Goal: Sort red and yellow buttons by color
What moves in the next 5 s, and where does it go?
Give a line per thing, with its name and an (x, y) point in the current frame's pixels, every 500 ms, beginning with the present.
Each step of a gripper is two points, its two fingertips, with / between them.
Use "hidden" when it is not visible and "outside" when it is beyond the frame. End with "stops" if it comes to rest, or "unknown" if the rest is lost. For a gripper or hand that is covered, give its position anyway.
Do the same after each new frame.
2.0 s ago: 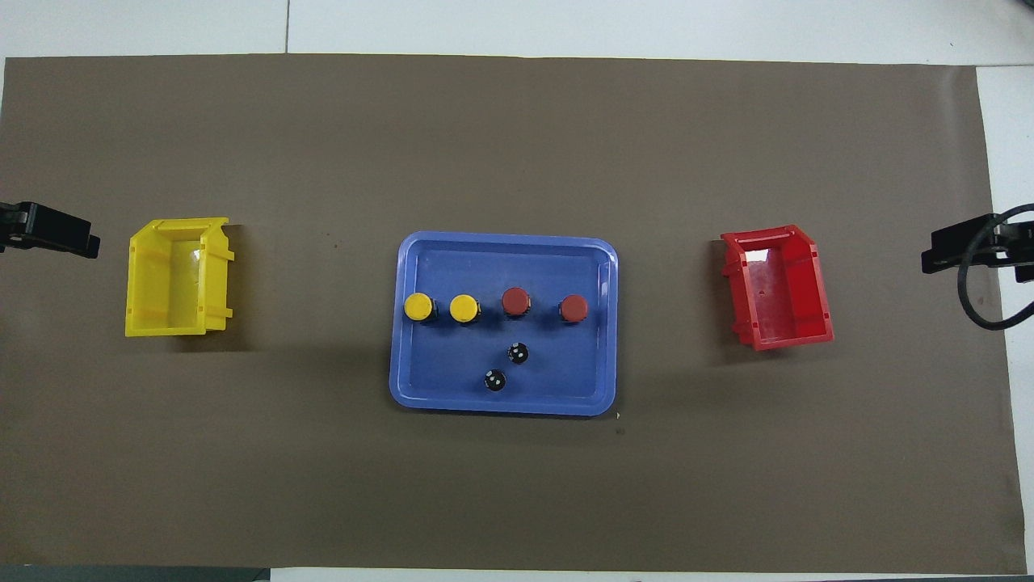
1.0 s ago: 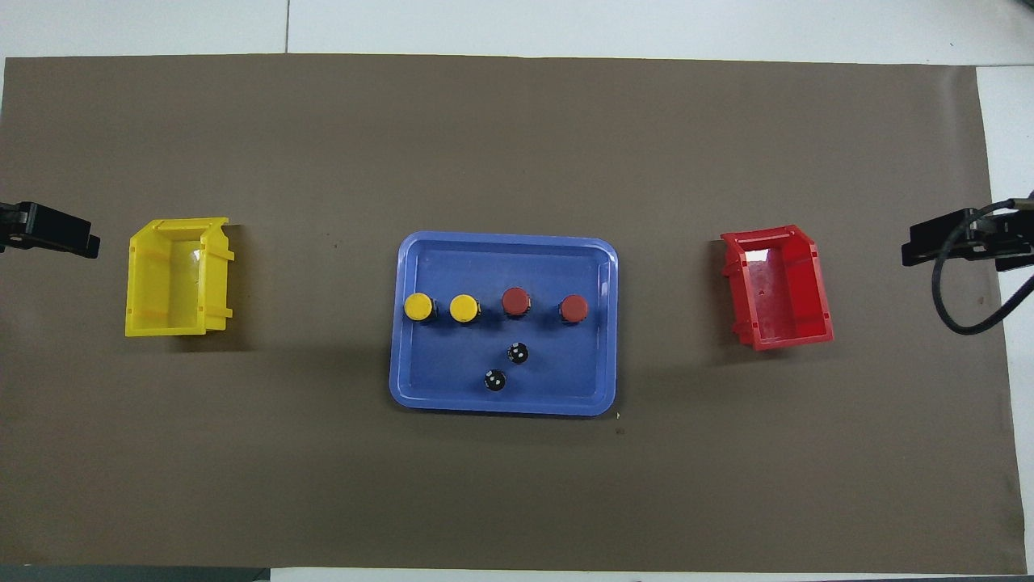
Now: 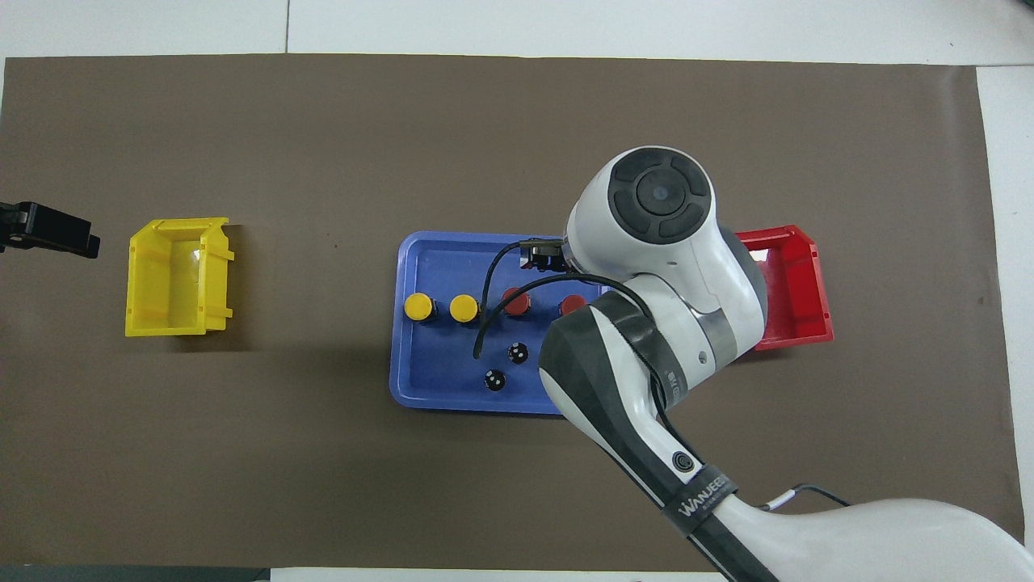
red button: (574, 309) hidden hidden hidden (648, 281) (812, 260) (801, 283) (795, 307) (792, 315) stops
robot's left gripper: (87, 246)/outside (87, 246)/outside (87, 246)/outside (87, 245)/outside (88, 246)/outside (151, 232)/(63, 226) (376, 270)/(306, 269) (425, 289)/(372, 288) (432, 304)/(382, 303) (428, 305)/(395, 304) (424, 303)/(398, 303)
robot's right gripper: (612, 265)/(546, 262) (601, 292)/(542, 291) (592, 303)/(543, 303) (586, 303)/(553, 304) (675, 260)/(646, 261) (830, 254)/(802, 257) (801, 279)/(775, 282) (792, 300)/(767, 302) (800, 308)/(775, 310) (812, 303)/(770, 307) (838, 255)/(784, 262)

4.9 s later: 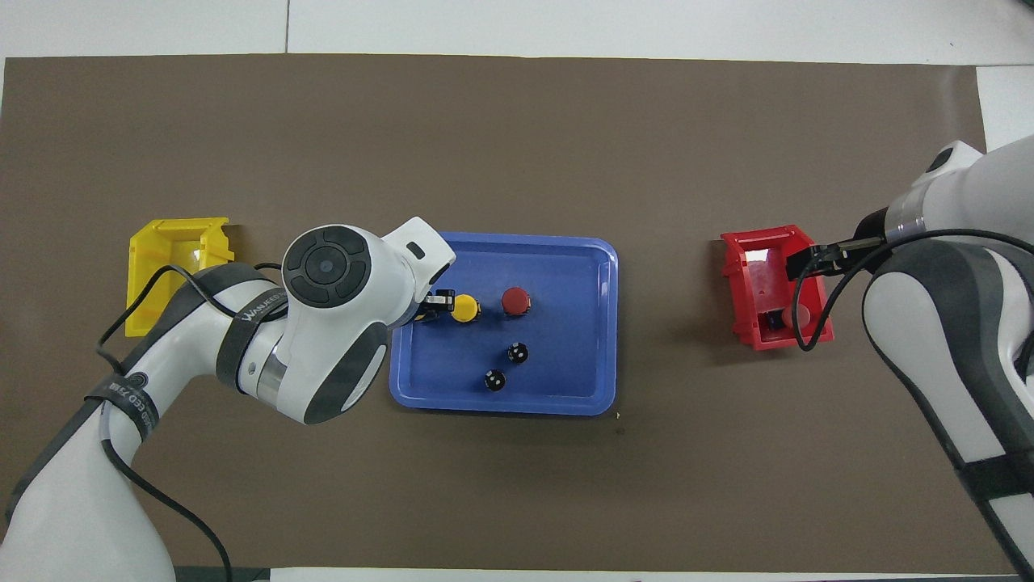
red button: (515, 301) (515, 301) (515, 301) hidden hidden hidden hidden hidden (785, 243) (781, 259) (778, 269)
yellow button: (418, 306) (378, 293) (232, 272) (162, 270) (162, 285) (173, 295) stops
robot's left gripper: (425, 304)/(399, 303) (387, 284)/(357, 286) (237, 259)/(206, 257) (121, 254)/(91, 251) (157, 285)/(129, 282) (177, 292)/(150, 288) (176, 297)/(150, 293) (179, 294)/(141, 289) (154, 268)/(90, 261) (393, 266)/(322, 266) (487, 285)/(427, 288)
robot's right gripper: (841, 264)/(791, 271) (744, 241)/(677, 245) (582, 273)/(516, 271) (549, 285)/(489, 286) (544, 295)/(495, 297) (538, 298)/(499, 299) (557, 283)/(530, 284) (778, 225)/(748, 231) (799, 232)/(771, 237) (795, 257)/(769, 261) (789, 265)/(763, 270)

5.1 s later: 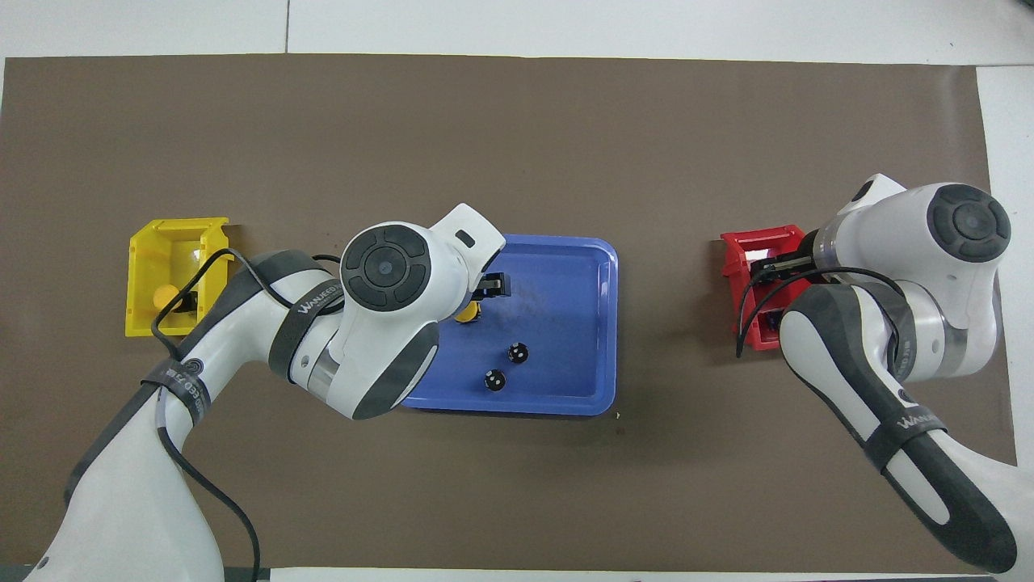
yellow button: (464, 307) hidden hidden (396, 260) (196, 243) (173, 247) stops
robot's left gripper: (486, 286)/(427, 290) (488, 304)/(443, 307) (476, 298)/(450, 301) (401, 251)/(373, 255) (191, 227)/(164, 227) (169, 239)/(144, 237) (164, 236)/(140, 234) (168, 239)/(145, 237) (183, 247)/(160, 245) (185, 245)/(155, 242) (178, 242)/(149, 240)
robot's right gripper: (796, 265)/(761, 270) (871, 240)/(807, 249) (959, 245)/(874, 254) (1018, 243)/(929, 245) (1032, 243)/(943, 243) outside/(976, 236) outside/(971, 236) stops

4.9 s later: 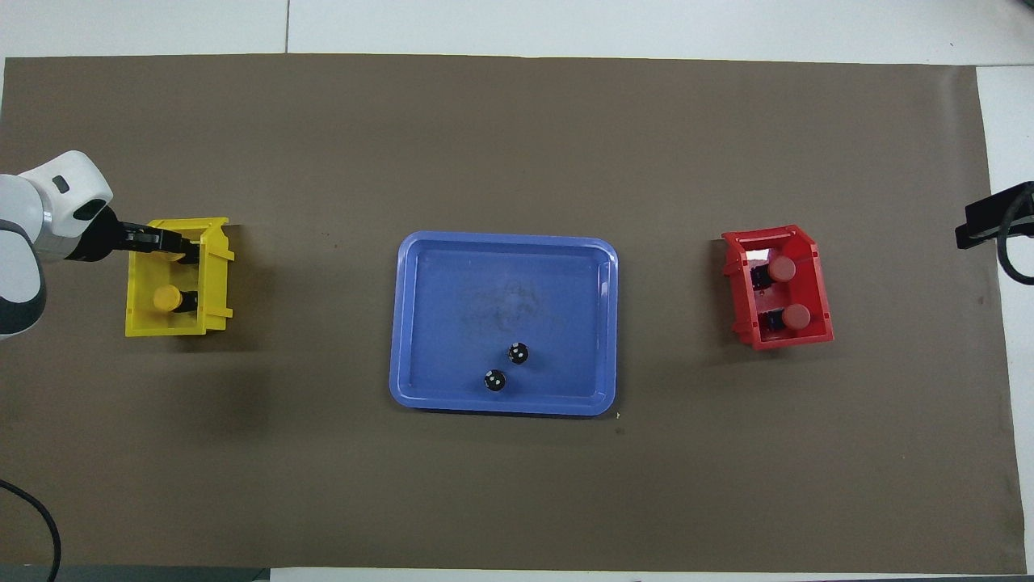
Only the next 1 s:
robot's left gripper: (180, 243)/(151, 240) (152, 229)/(103, 225) (100, 224)/(27, 207)

